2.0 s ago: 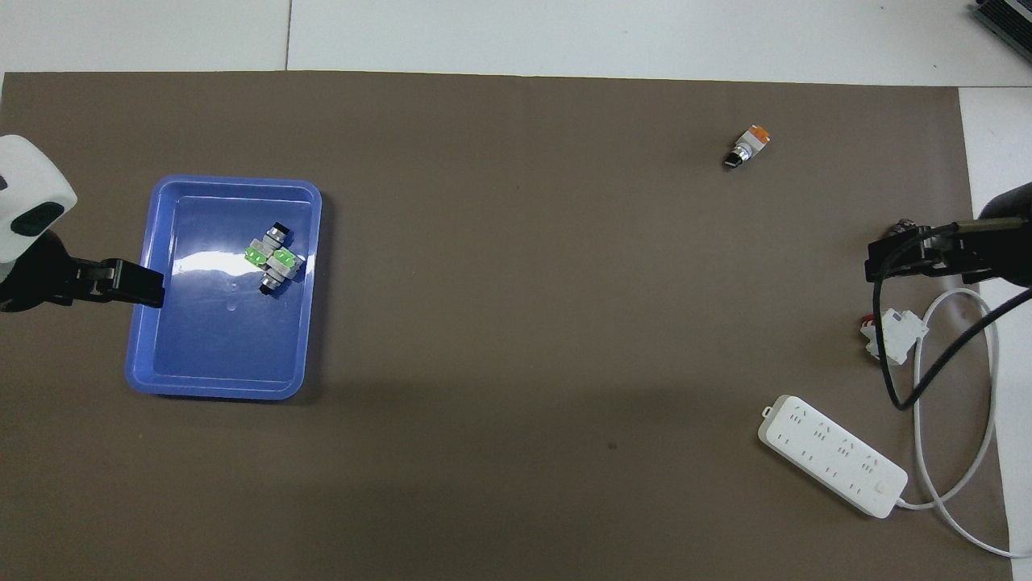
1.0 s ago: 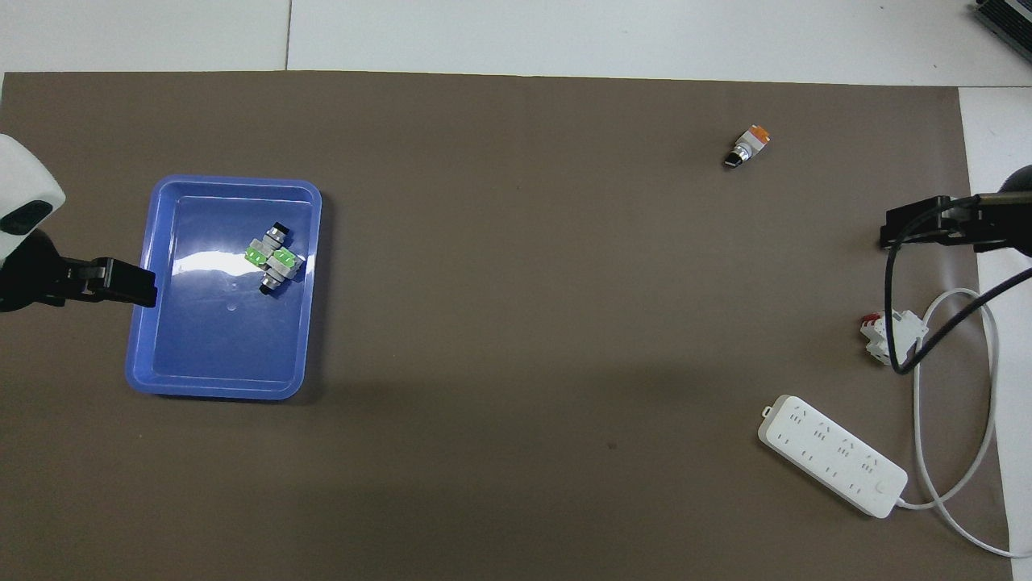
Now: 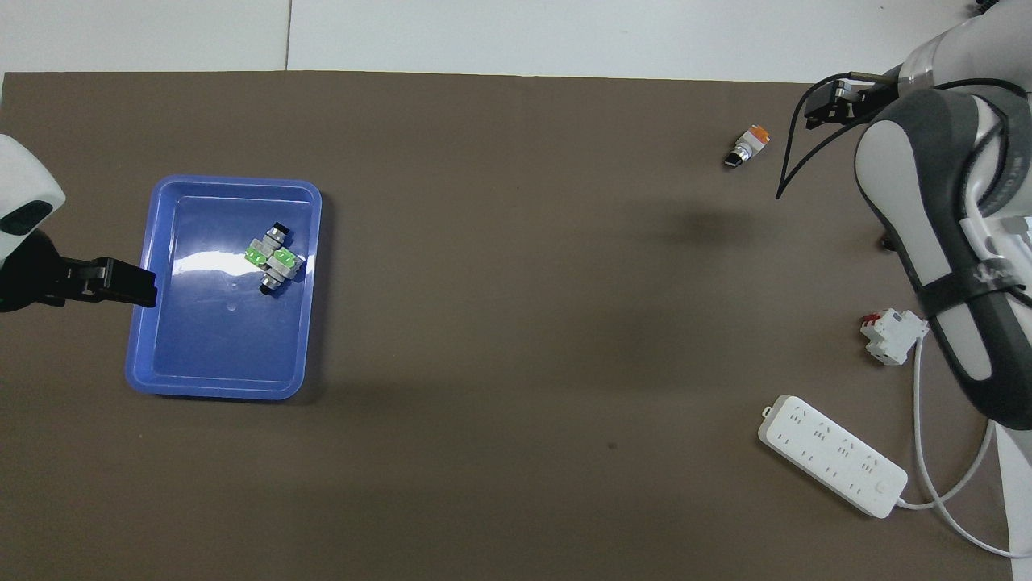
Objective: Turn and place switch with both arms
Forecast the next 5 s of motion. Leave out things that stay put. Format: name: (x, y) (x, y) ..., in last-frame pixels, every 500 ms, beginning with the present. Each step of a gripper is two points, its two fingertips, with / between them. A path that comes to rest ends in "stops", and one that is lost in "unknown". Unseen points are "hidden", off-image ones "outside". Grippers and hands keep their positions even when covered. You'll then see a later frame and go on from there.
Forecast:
small switch with orange end and black knob: (747, 147) (747, 147) (747, 147) hidden (729, 176) (689, 231) (591, 247) (535, 257) (503, 270) (488, 276) (486, 276)
robot's left gripper: (142, 300)/(53, 300) (141, 300)/(53, 300) (141, 300)/(53, 300) (147, 300)/(59, 300) (145, 300)/(57, 300) (156, 307)/(69, 306) (228, 326)/(155, 327) (313, 329)/(261, 335) (403, 330)/(379, 343) (434, 308)/(419, 329) (448, 288)/(439, 308)
robot's right gripper: (870, 133)/(809, 120) (824, 130)/(774, 114) (780, 144)/(736, 121) (759, 142)/(738, 130) (747, 169)/(728, 154) (704, 237)/(686, 215) (602, 263)/(590, 232) (542, 277)/(534, 244) (515, 292)/(509, 258) (499, 300)/(492, 266) (496, 298)/(490, 264)

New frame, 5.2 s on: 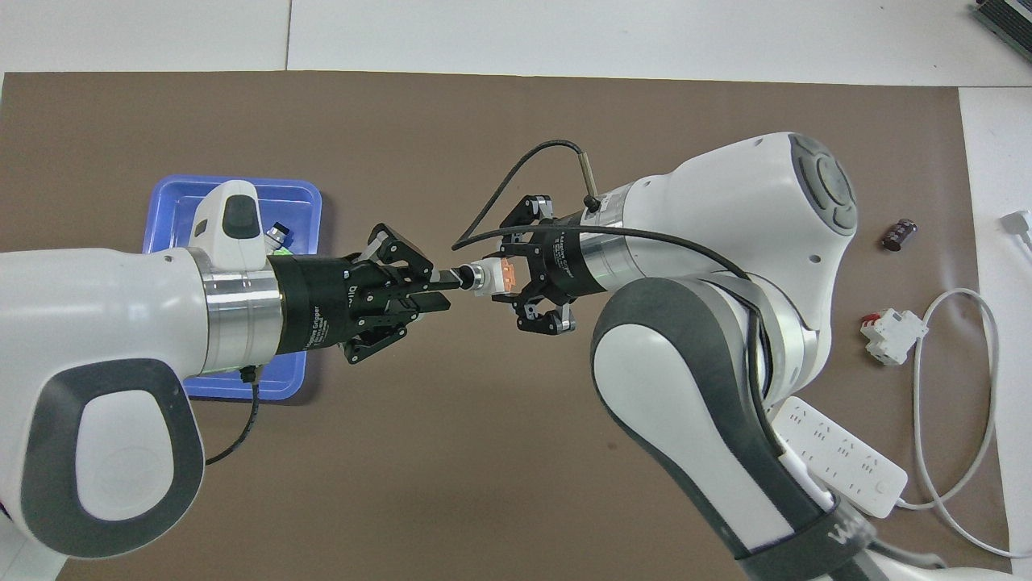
small switch with orange end and black knob: (485, 276) (485, 274) (485, 274) (485, 274) (485, 274) (485, 276) (485, 276) (482, 287) (478, 294) (466, 302) (389, 302)
robot's left gripper: (451, 279)/(442, 299) (454, 264)/(447, 285) (465, 268)/(458, 289) (463, 271)/(458, 284) (463, 274)/(459, 280) (464, 276)/(459, 280) (464, 279)/(458, 279) (459, 291)/(453, 287) (452, 304)/(447, 298) (448, 311)/(443, 305) (379, 315)/(374, 311)
robot's right gripper: (496, 297)/(489, 263) (496, 294)/(489, 260) (496, 295)/(490, 261) (497, 294)/(491, 260) (497, 295)/(490, 261) (497, 295)/(491, 261) (497, 295)/(491, 261) (494, 303)/(487, 270) (488, 313)/(481, 280) (491, 312)/(483, 274) (558, 291)/(540, 215)

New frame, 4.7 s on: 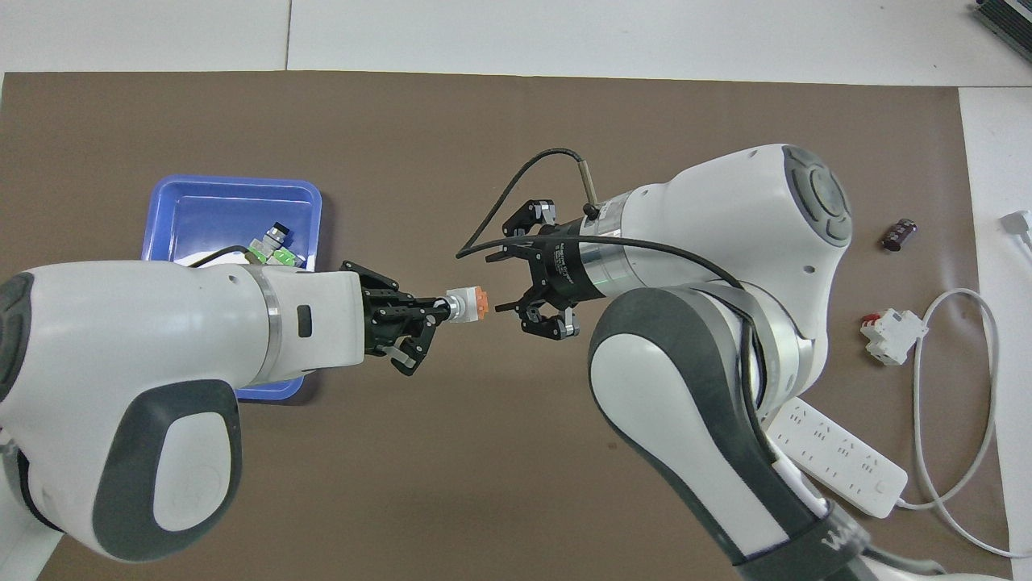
small switch with orange end and black knob: (461, 305) (358, 300) (199, 302) (187, 309) (193, 315) (231, 316) stops
robot's left gripper: (438, 313)/(433, 307) (329, 308)/(324, 303) (173, 308)/(167, 304) (140, 329)/(134, 327) (162, 321)/(147, 319) (152, 313)/(96, 310) (77, 322)/outside (65, 323)/outside (84, 312)/outside (86, 298)/outside (100, 286)/(13, 280)
robot's right gripper: (500, 305)/(492, 263) (589, 281)/(564, 208) (717, 242)/(670, 183) (878, 234)/(803, 204) (961, 232)/(873, 216) (947, 267)/(858, 254) (939, 290)/(850, 278) (928, 273)/(842, 260) stops

